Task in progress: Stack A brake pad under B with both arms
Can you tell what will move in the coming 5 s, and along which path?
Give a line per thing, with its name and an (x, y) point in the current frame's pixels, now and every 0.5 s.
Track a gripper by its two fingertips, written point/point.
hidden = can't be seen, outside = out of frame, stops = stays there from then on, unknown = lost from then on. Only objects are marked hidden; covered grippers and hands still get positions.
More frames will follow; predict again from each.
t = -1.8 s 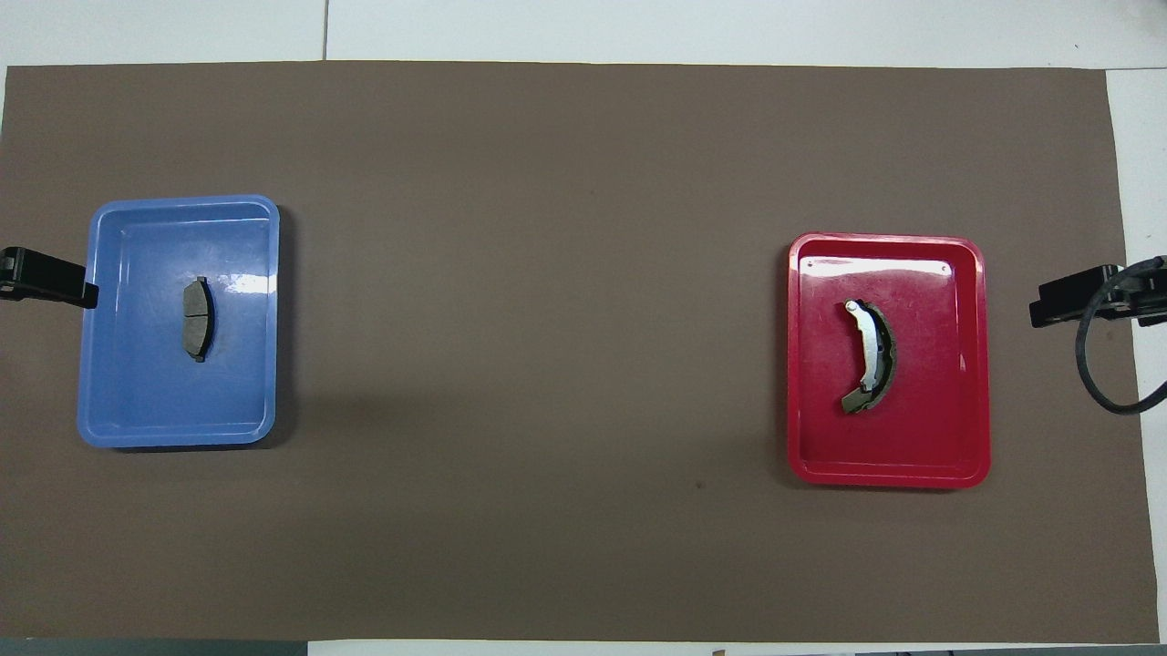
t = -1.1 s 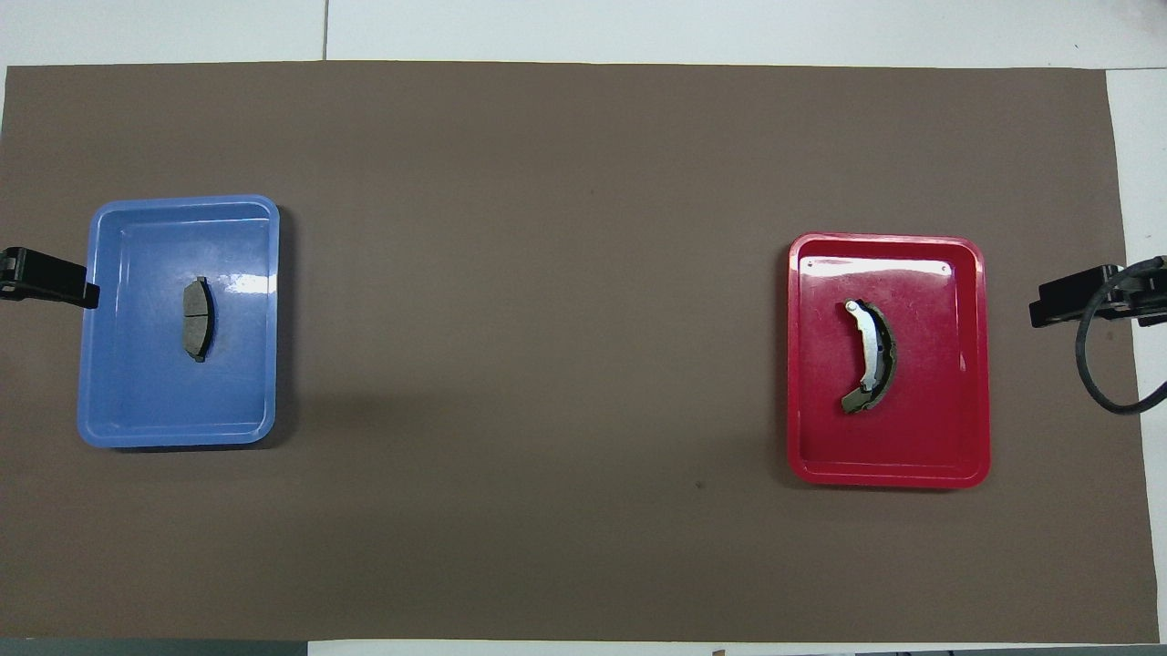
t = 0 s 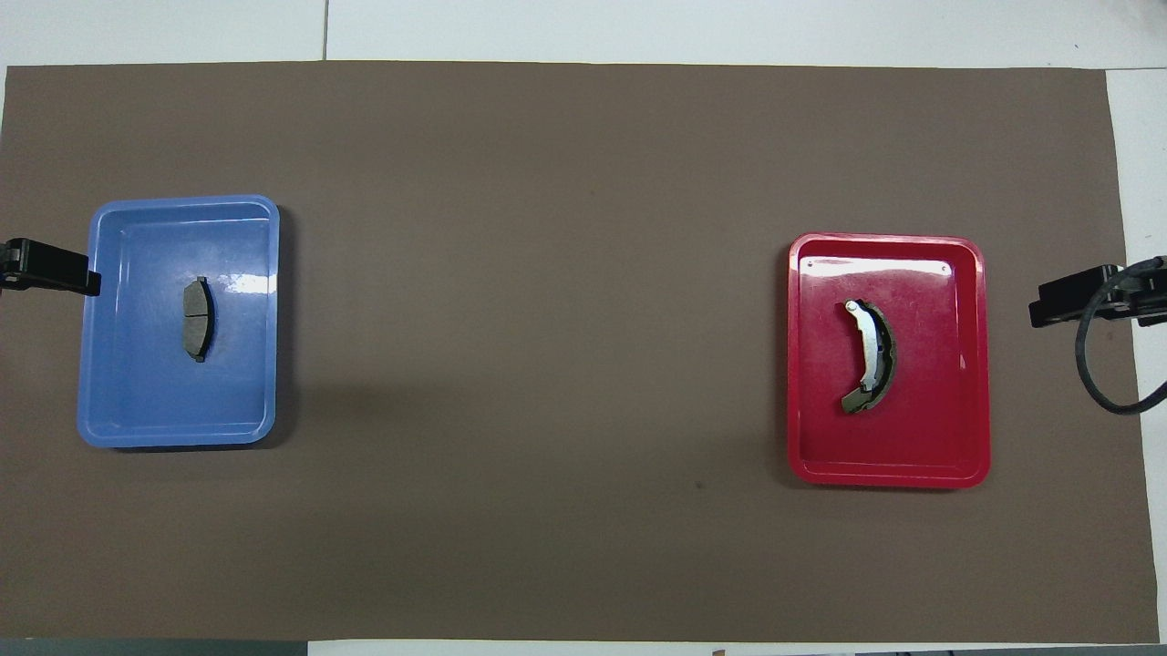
small dark brake pad: (197, 319) (197, 319) (197, 319) (197, 319) (197, 319) (191, 319) (279, 299) (444, 317) (506, 339) stops
robot's left gripper: (85, 282)/outside (141, 286)/(64, 286) (189, 301)/(127, 300) (200, 304)/(143, 303) (210, 313)/(165, 314) (198, 315)/(170, 316) (287, 288)/(256, 289) (461, 311)/(432, 314) (518, 333)/(491, 336) (533, 329)/(479, 334) (414, 291)/(345, 299)

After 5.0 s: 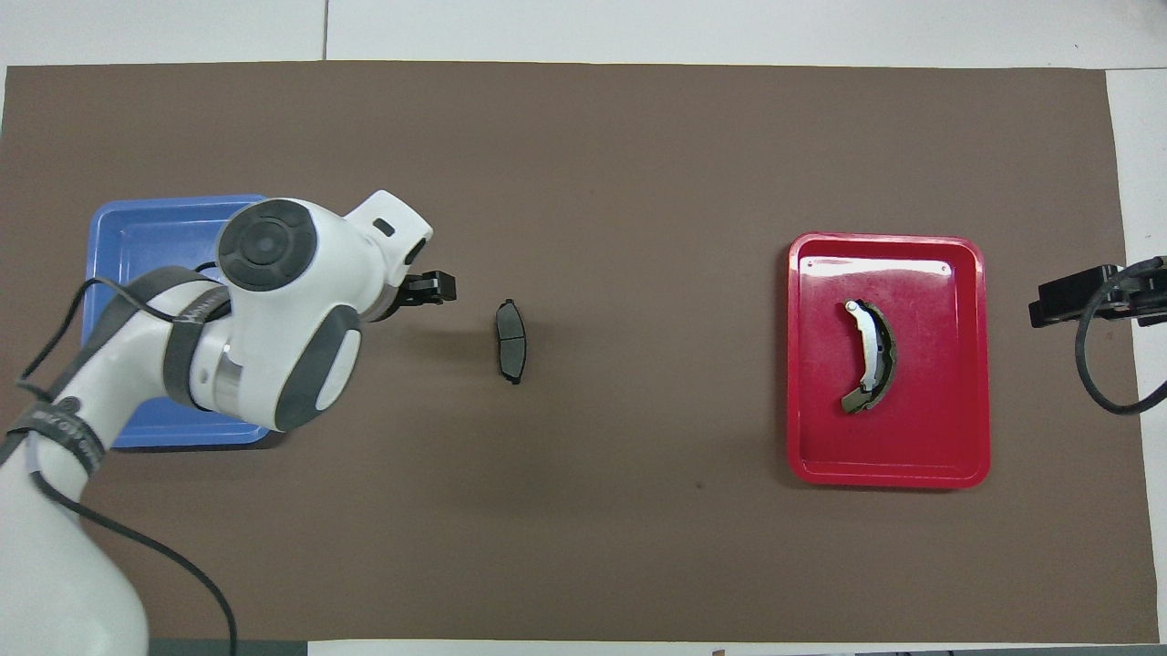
curved brake shoe with white strip: (872, 357) (872, 357) (872, 357) (872, 357) (872, 357) (832, 355) (666, 347) hidden hidden (514, 346) (513, 346)
robot's left gripper: (431, 293)/(362, 300) (216, 296)/(138, 298) (97, 281)/(4, 284) (70, 288)/outside (65, 290)/outside (58, 293)/outside stops
robot's right gripper: (1140, 314)/(1039, 315) (1113, 322)/(1013, 329) (954, 343)/(881, 351) (910, 355)/(849, 361) (901, 358)/(850, 362) (892, 360)/(864, 362) (704, 331)/(673, 337) (581, 341)/(553, 350) (558, 344)/(530, 352) (547, 345)/(519, 351) (539, 345)/(511, 351)

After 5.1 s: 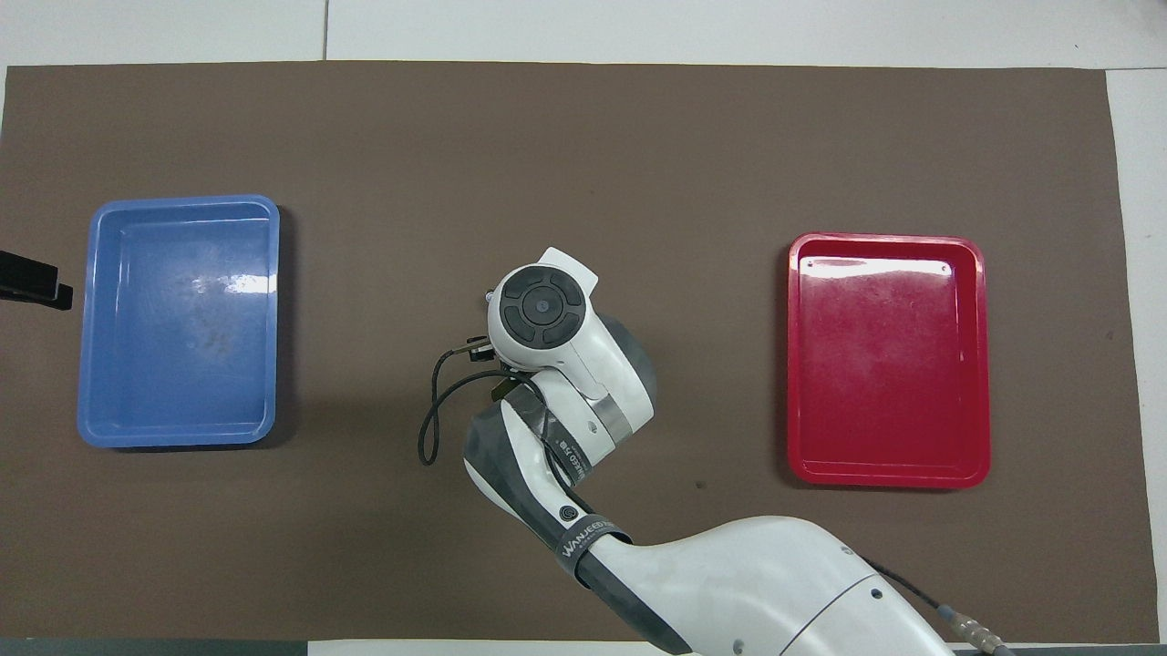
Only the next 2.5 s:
robot's right gripper: (540, 345)/(509, 351) (568, 331)/(503, 346) (812, 260)/(730, 259) (1075, 300)/(980, 293) (1160, 308)/(1060, 297) outside/(1063, 300)

